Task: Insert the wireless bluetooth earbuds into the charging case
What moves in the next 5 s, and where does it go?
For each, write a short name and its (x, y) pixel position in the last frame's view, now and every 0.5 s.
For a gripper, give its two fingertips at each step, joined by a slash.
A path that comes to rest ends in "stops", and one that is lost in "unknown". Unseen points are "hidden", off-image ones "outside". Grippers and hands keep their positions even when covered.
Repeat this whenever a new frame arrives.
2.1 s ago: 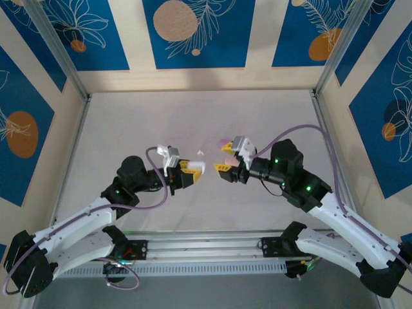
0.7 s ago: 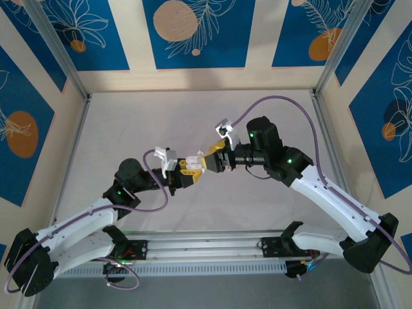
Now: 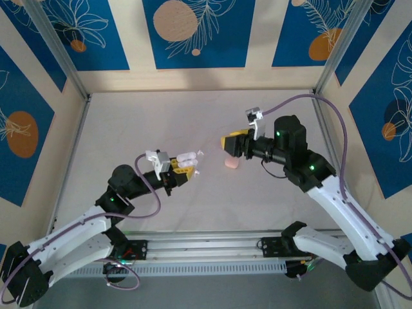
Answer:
white charging case: (187, 160) (176, 159) (176, 160) (175, 160) (174, 161) (175, 161) (175, 161) (176, 161) (177, 161) (177, 160) (181, 160)
white earbud: (200, 153) (200, 153) (201, 153) (201, 153) (202, 153) (207, 158) (214, 174) (218, 185) (218, 187) (218, 189) hidden
robot's left gripper: (191, 163)/(193, 167) (181, 161)/(183, 165) (176, 162)/(179, 166) (177, 162)/(180, 166) (178, 163)/(180, 167) (179, 163)/(181, 167) stops
robot's right gripper: (221, 139)/(230, 135) (215, 156)/(223, 157) (197, 150)/(206, 147) (195, 154)/(203, 148) (196, 155)/(202, 150) (200, 156)/(205, 153) (213, 172)/(219, 171) (215, 187)/(222, 186) (215, 187)/(223, 186) (215, 186)/(222, 186) (216, 184)/(222, 184)

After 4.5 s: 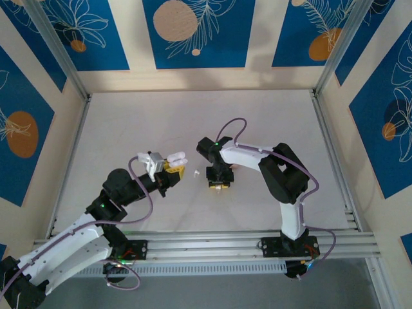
white charging case: (177, 160) (181, 160) (184, 160) (188, 160) (188, 160) (188, 159) (187, 159) (185, 158) (184, 158) (182, 158) (172, 159)
white earbud: (218, 189) hidden hidden hidden hidden hidden (188, 161) (188, 160) (187, 160) (187, 159) (177, 160)
robot's left gripper: (181, 163)/(184, 166) (182, 163)/(184, 166) (189, 163)/(192, 166) (192, 163)/(194, 167) (193, 163)/(195, 167) (192, 163)/(194, 166) (192, 162)/(194, 165) (192, 162)/(194, 166) (192, 163)/(194, 166) (186, 161)/(188, 164) (179, 161)/(181, 164)
robot's right gripper: (215, 186)/(222, 186) (216, 184)/(222, 184) (216, 153)/(223, 152) (194, 155)/(200, 151) (192, 152)/(198, 148) (191, 157)/(197, 153) (190, 161)/(196, 156) (189, 161)/(199, 154) (195, 156)/(206, 151) (222, 148)/(232, 150) (218, 168)/(228, 172)

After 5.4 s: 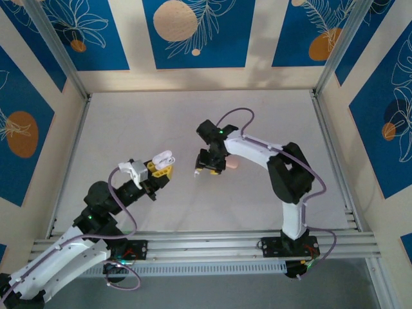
white charging case: (164, 160) (163, 162) (167, 162) (169, 162) (171, 163) (172, 163) (172, 163) (179, 161) (189, 161) (200, 162) (205, 162)
white earbud: (169, 160) (169, 162) (173, 163) (175, 163) (176, 163) (177, 164) (178, 163) (183, 162) (194, 162) (205, 163) hidden
white earbud: (196, 173) (196, 173) (196, 173) (198, 173) (199, 174) (200, 174) (203, 172) (212, 168) hidden hidden hidden
robot's left gripper: (169, 162)/(172, 166) (168, 163)/(171, 167) (171, 163)/(174, 167) (174, 165)/(177, 168) (175, 165)/(178, 168) (175, 165)/(178, 168) (175, 165)/(178, 168) (182, 164)/(185, 167) (194, 164)/(196, 167) (204, 166)/(207, 169) (210, 164)/(212, 168)
robot's right gripper: (200, 170)/(211, 172) (193, 169)/(204, 171) (194, 172)/(203, 173) (197, 173)/(204, 173) (197, 173)/(204, 172) (198, 172)/(205, 171) (200, 172)/(205, 171) (210, 163)/(215, 164) (225, 156)/(230, 157) (230, 150)/(235, 152) (211, 151)/(216, 152)

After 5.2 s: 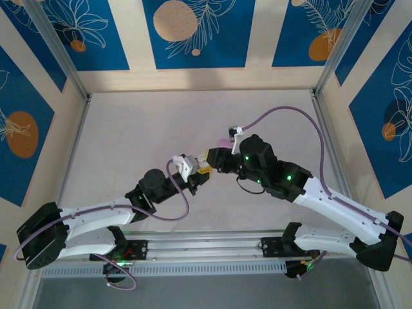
white charging case: (206, 162) (205, 161) (203, 160) (203, 160) (203, 160) (203, 160) (209, 167) stops
white earbud: hidden hidden hidden hidden hidden (200, 164) (207, 171) stops
robot's left gripper: (210, 162)/(212, 166) (209, 160)/(212, 163) (208, 158)/(211, 162) (208, 159)/(211, 162) (208, 158)/(211, 162) (208, 161)/(211, 164) (213, 169)/(215, 174) stops
robot's right gripper: (207, 153)/(212, 153) (201, 156)/(206, 156) (200, 157)/(206, 157) (200, 158)/(207, 157) (199, 158)/(208, 157) (201, 154)/(210, 151) (222, 146)/(231, 147) (212, 156)/(222, 159) stops

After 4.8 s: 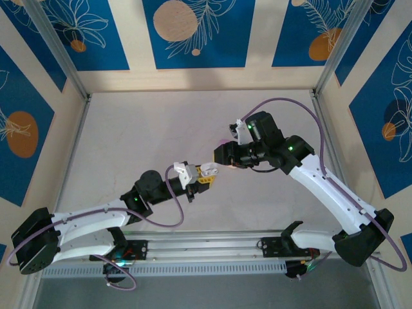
robot's left gripper: (212, 171)/(214, 176) (212, 171)/(214, 175) (211, 169)/(213, 173) (209, 168)/(212, 171) (205, 170)/(208, 170) (213, 173)/(216, 173) (205, 172)/(213, 172) (176, 162)/(191, 163) (121, 155)/(146, 155) (117, 155)/(141, 155) (118, 149)/(142, 149)
robot's right gripper: (213, 159)/(222, 161) (213, 159)/(222, 161) (215, 163)/(223, 164) (238, 159)/(247, 162) (240, 166)/(249, 170) (240, 168)/(248, 173) (241, 169)/(250, 174) (254, 160)/(268, 164) (265, 154)/(283, 154) (258, 150)/(273, 148) (261, 142)/(281, 142)

